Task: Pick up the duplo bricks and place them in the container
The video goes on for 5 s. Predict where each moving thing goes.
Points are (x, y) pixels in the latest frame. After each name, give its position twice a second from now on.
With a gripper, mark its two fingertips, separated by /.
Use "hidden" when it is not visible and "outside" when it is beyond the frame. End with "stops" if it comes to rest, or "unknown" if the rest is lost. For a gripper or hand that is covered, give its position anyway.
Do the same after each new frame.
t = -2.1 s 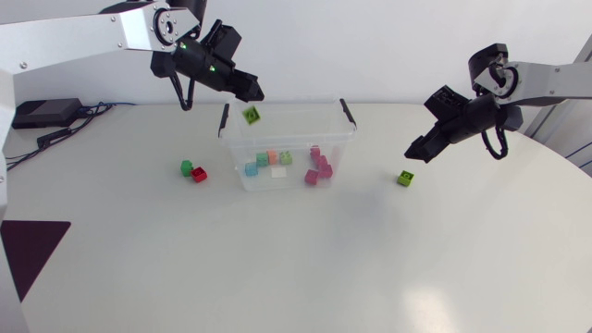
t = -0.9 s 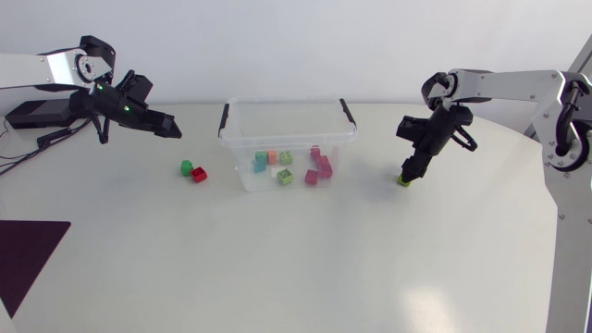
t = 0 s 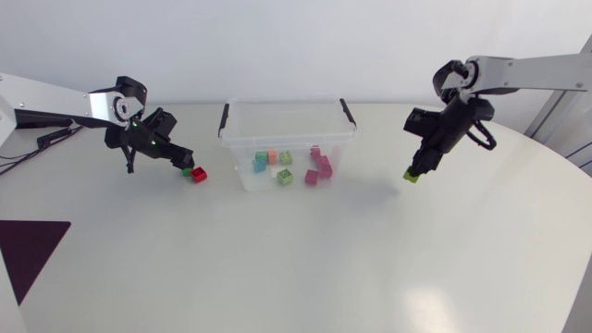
lime green duplo brick: (412, 175) (379, 119) (349, 103) (324, 85) (296, 169) stops
dark green duplo brick: (187, 168) (185, 168) (189, 171) (188, 170) (190, 169) (189, 169) (189, 170) (188, 160) (191, 111) (229, 88) (258, 130)
red duplo brick: (199, 175) (196, 172) (204, 181) stops
robot's left gripper: (173, 159)/(196, 169) (174, 167)/(195, 173) (184, 175)/(204, 182) (168, 162)/(189, 167) (177, 167)/(197, 173) (177, 155)/(191, 167) (186, 162)/(191, 179) (189, 169)/(190, 175) (184, 109)/(187, 115) (230, 88)/(235, 93) (246, 106)/(260, 118)
robot's right gripper: (410, 178)/(413, 172) (377, 126)/(383, 117) (348, 110)/(354, 101) (321, 91)/(328, 83) (303, 111)/(326, 90) (326, 126)/(354, 97) (358, 169)/(384, 133) (368, 209)/(392, 172) (390, 214)/(420, 180) (446, 184)/(493, 158) (486, 187)/(546, 171)

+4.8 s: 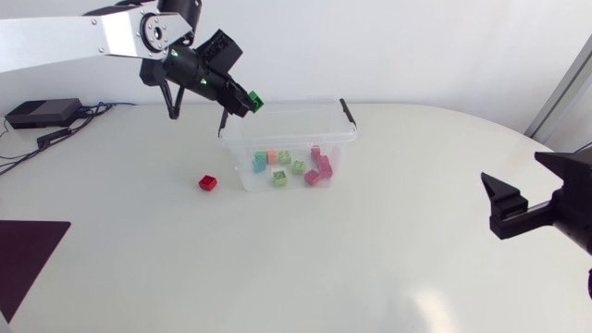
dark green duplo brick: (253, 102) (265, 172) (265, 172) (265, 172) (265, 172) (265, 172) (265, 172) (265, 172) (272, 173) stops
red duplo brick: (208, 183) (208, 183) (208, 183) (208, 183) (205, 170) (197, 137) (220, 111) (245, 113) (256, 165) (258, 180) (258, 180)
robot's left gripper: (250, 106)/(255, 111) (205, 105)/(228, 119) (189, 145)/(213, 159) (194, 175)/(215, 187) (204, 182)/(213, 187) (183, 137)/(193, 142) (219, 116)/(231, 121) (246, 109)/(257, 112) (222, 94)/(255, 104) (112, 81)/(159, 94) (77, 132)/(130, 146)
robot's right gripper: (474, 180)/(531, 160) (493, 193)/(556, 179) (485, 209)/(547, 197) (467, 219)/(524, 206) (472, 214)/(532, 202) (472, 214)/(532, 202) (473, 205)/(531, 199) (459, 207)/(512, 201) stops

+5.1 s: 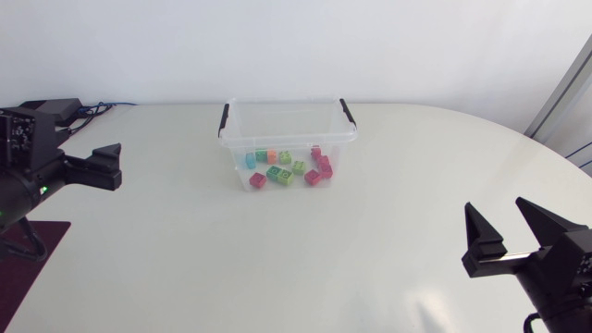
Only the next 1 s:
robot's left gripper: (71, 138)/(126, 152) (53, 169)/(112, 179) (69, 200)/(122, 204)

